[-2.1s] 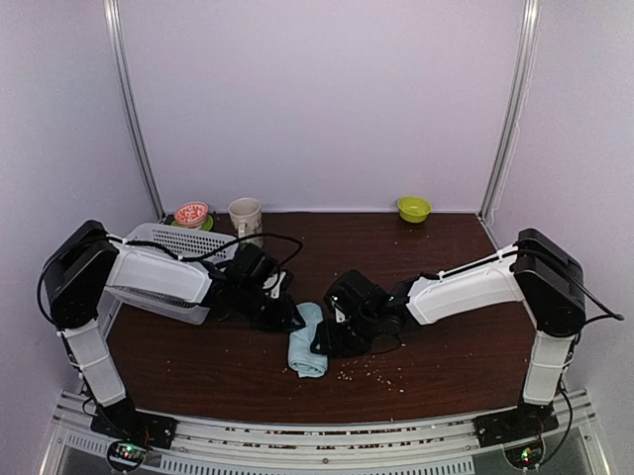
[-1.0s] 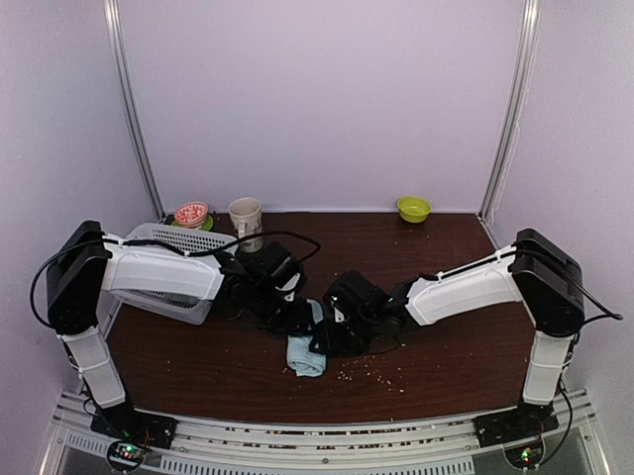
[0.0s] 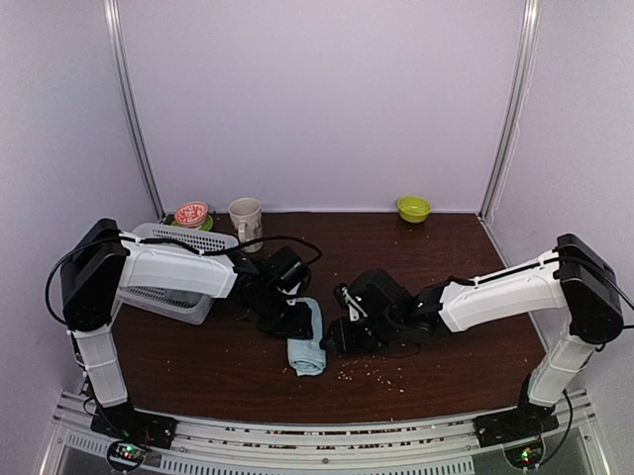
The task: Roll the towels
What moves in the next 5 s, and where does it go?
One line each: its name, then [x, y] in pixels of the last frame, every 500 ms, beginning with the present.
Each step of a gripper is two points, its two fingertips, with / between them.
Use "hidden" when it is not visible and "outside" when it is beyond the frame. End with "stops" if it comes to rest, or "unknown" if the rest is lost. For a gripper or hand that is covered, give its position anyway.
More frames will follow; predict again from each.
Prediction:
light blue towel: [306, 337] [306, 337] [297, 337] [297, 338] [297, 338] [295, 338] [293, 339] [290, 339] stops
robot's left gripper: [292, 335]/[311, 336] [296, 337]/[310, 337] [273, 324]/[293, 324] [290, 321]/[298, 321] [290, 327]/[297, 327] [288, 330]/[294, 329] [288, 330]/[289, 330] [271, 330]/[278, 329] [286, 319]/[290, 319] [294, 315]/[294, 315] [286, 313]/[293, 312]
robot's right gripper: [321, 345]/[335, 346] [306, 358]/[314, 359] [298, 358]/[306, 359] [298, 358]/[306, 358] [299, 354]/[313, 356] [311, 344]/[324, 345] [289, 352]/[298, 353] [284, 354]/[292, 355] [284, 354]/[292, 355] [285, 353]/[292, 354] [290, 354]/[305, 355]

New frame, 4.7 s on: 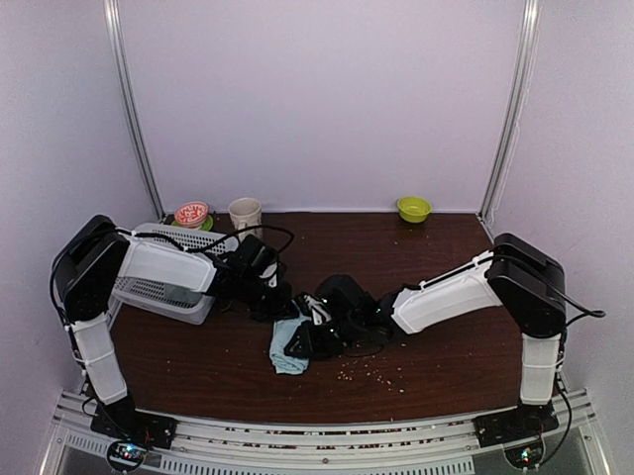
light blue towel: [289, 337] [284, 336] [284, 336] [284, 336] [283, 336] [282, 337] [276, 338] [275, 337] [244, 305] [172, 263] [146, 249]
robot's left gripper: [296, 315]/[296, 315] [277, 317]/[291, 314] [263, 322]/[286, 322] [264, 327]/[289, 328] [264, 305]/[304, 306] [279, 322]/[318, 327] [259, 341]/[299, 345] [265, 346]/[294, 348] [262, 337]/[267, 338] [164, 253]/[169, 251] [148, 262]/[153, 259]
robot's right gripper: [286, 354]/[294, 354] [294, 345]/[311, 346] [311, 331]/[327, 333] [314, 335]/[330, 336] [323, 335]/[339, 337] [351, 336]/[367, 337] [356, 332]/[371, 334] [357, 334]/[372, 336] [363, 327]/[378, 329] [373, 324]/[387, 325] [378, 322]/[391, 323]

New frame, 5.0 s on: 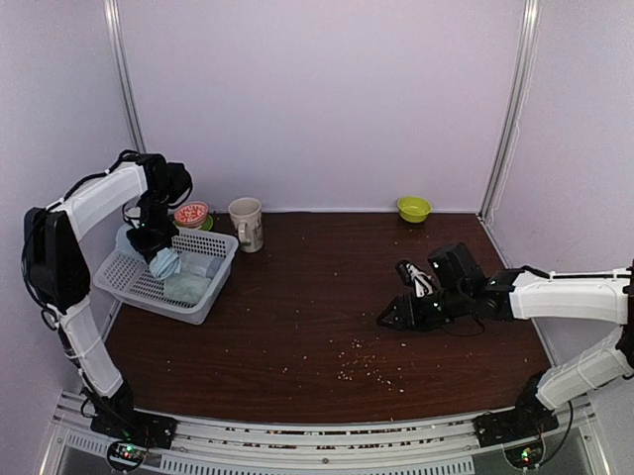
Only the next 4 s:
light blue towel: [149, 249] [159, 272] [168, 290] [170, 296] stops
robot's left gripper: [150, 262]/[155, 260] [164, 292]/[168, 290] [173, 305]/[177, 302] [171, 318]/[186, 306] [162, 312]/[188, 290] [151, 286]/[172, 269] [171, 292]/[171, 292] [178, 306]/[178, 306] [157, 279]/[166, 275]

